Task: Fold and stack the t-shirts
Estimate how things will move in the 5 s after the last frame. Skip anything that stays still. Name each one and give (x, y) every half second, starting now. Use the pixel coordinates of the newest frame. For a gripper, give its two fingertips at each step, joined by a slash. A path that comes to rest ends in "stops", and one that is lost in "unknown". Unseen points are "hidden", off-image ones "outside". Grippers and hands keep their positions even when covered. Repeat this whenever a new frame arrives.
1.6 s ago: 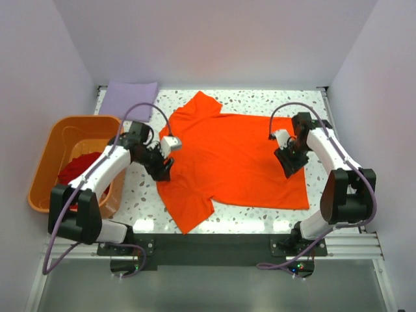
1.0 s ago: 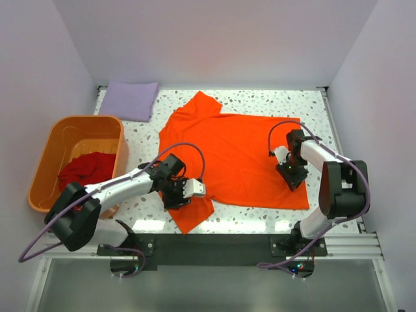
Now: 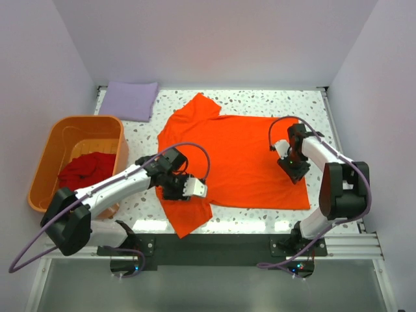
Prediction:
robot's left gripper: (180, 191)/(178, 200) (172, 192)/(172, 202) (173, 204)/(172, 214) (185, 143)/(189, 154) (181, 111)/(189, 116) (184, 110)/(192, 114) (184, 109)/(192, 113) stops
robot's right gripper: (294, 182)/(297, 180) (294, 188)/(297, 186) (295, 197)/(299, 194) (282, 130)/(290, 128) (290, 116)/(296, 117) (292, 116)/(298, 118) (291, 115)/(298, 116) (290, 115)/(296, 116) (291, 115)/(300, 116) (295, 115)/(302, 117) (291, 118)/(297, 119)

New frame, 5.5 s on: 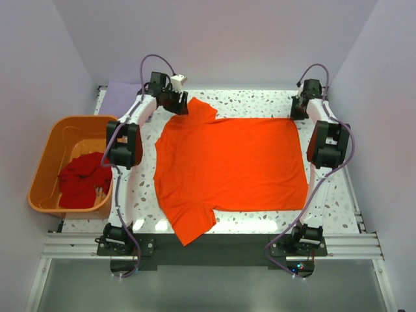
orange t-shirt: (225, 166) (225, 166) (225, 166) (225, 166) (225, 165) (225, 166) (226, 171) (227, 176) stops
robot's left gripper: (179, 109)/(189, 112) (181, 106)/(191, 110) (188, 106)/(194, 107) (191, 105)/(191, 105) (190, 99)/(190, 99) (185, 103)/(185, 103) (180, 118)/(180, 118) (184, 143)/(184, 143) (177, 143)/(177, 143) (180, 148)/(182, 149) (182, 150)/(185, 156)
robot's right gripper: (292, 118)/(292, 118) (292, 118)/(292, 118) (292, 118)/(292, 118) (290, 118)/(290, 118) (290, 113)/(290, 113) (293, 112)/(293, 112) (295, 119)/(295, 119) (293, 133)/(293, 133) (295, 132)/(295, 132) (296, 134)/(296, 134) (294, 137)/(300, 135)

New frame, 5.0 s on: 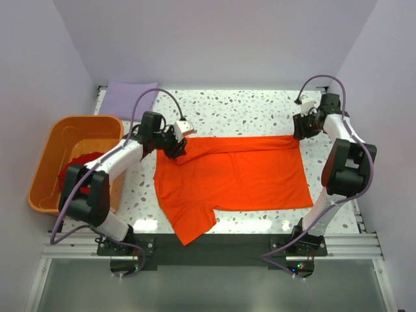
robot's left gripper: (182, 147)/(186, 153) (190, 141)/(194, 147) (193, 149)/(193, 150) (202, 160)/(202, 160) (197, 164)/(199, 170) (193, 157)/(196, 166) (192, 170)/(192, 171) (186, 167)/(186, 167) (181, 164)/(181, 164) (180, 165)/(180, 170) (165, 138)/(170, 142)
robot's right gripper: (294, 137)/(301, 134) (290, 132)/(297, 130) (289, 135)/(295, 132) (289, 137)/(295, 134) (289, 139)/(294, 136) (283, 147)/(289, 142) (289, 151)/(291, 148) (292, 149)/(292, 148) (293, 150)/(293, 150) (292, 151)/(294, 147) (286, 141)/(291, 136)

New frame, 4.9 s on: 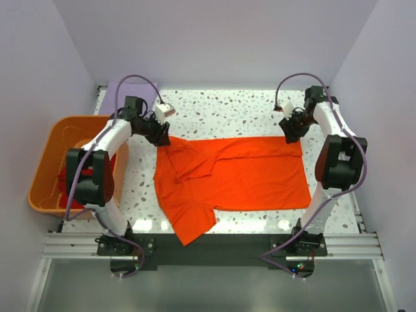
robot's left gripper: (166, 140)/(171, 144) (159, 134)/(162, 136) (161, 138)/(164, 140) (159, 138)/(164, 141) (168, 139)/(174, 145) (171, 171)/(178, 175) (173, 173)/(180, 176) (174, 174)/(181, 176) (178, 176)/(181, 177) (179, 179)/(179, 179) (175, 177)/(180, 178)
robot's right gripper: (287, 142)/(292, 136) (279, 139)/(282, 137) (282, 141)/(285, 138) (281, 138)/(285, 136) (267, 127)/(270, 125) (222, 151)/(225, 151) (209, 164)/(213, 163) (206, 171)/(211, 170) (210, 171)/(210, 171) stops

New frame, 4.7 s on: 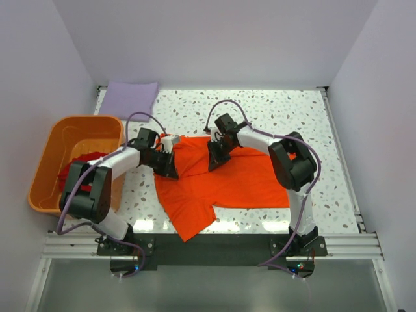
robot's left gripper: (178, 178)/(178, 178) (175, 178)/(181, 179) (180, 180)/(180, 180) (185, 183)/(185, 183) (185, 188)/(185, 188) (169, 154)/(177, 154) (164, 138)/(172, 137) (159, 138)/(168, 137) (163, 138)/(164, 138) (159, 137)/(159, 137) (158, 122)/(164, 122)
robot's right gripper: (210, 170)/(210, 170) (210, 169)/(210, 169) (211, 168)/(211, 168) (213, 166)/(213, 166) (214, 168)/(214, 168) (214, 168)/(214, 168) (224, 155)/(229, 154) (273, 144)/(276, 144) (279, 148)/(283, 146) (281, 143)/(285, 141) (277, 138)/(283, 136)

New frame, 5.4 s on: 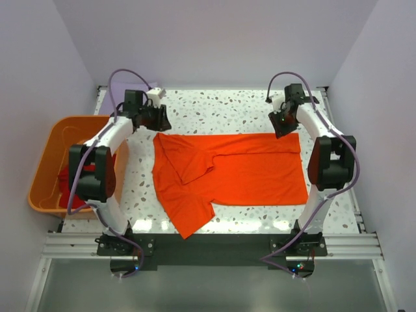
orange t-shirt: (224, 174) (223, 171) (221, 164) (221, 164) (221, 164) (221, 164) (221, 164) (221, 165) (222, 162) (224, 155) (224, 153)
robot's left gripper: (165, 126)/(171, 127) (167, 146)/(172, 147) (161, 131)/(171, 135) (174, 163)/(177, 177) (172, 181)/(175, 197) (171, 192)/(173, 208) (179, 203)/(180, 218) (179, 211)/(179, 211) (176, 182)/(176, 182) (175, 159)/(175, 159) (175, 147)/(175, 147)
robot's right gripper: (277, 137)/(282, 135) (279, 147)/(281, 146) (272, 138)/(279, 134) (291, 188)/(295, 180) (296, 197)/(298, 191) (298, 196)/(298, 194) (298, 192)/(298, 192) (297, 191)/(297, 191) (298, 180)/(298, 180) (296, 165)/(296, 165) (294, 158)/(294, 158)

